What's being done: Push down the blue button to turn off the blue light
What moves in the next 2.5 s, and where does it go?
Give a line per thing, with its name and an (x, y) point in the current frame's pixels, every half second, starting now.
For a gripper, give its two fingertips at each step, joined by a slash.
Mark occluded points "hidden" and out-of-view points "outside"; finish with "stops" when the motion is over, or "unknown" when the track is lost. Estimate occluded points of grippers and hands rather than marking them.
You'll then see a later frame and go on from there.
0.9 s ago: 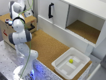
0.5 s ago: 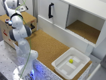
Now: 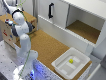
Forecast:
gripper: (14, 15)/(7, 15) (10, 15)/(4, 16) (9, 16)/(7, 16) (9, 17)/(9, 17) (10, 18)/(10, 18) (9, 15)/(9, 15)

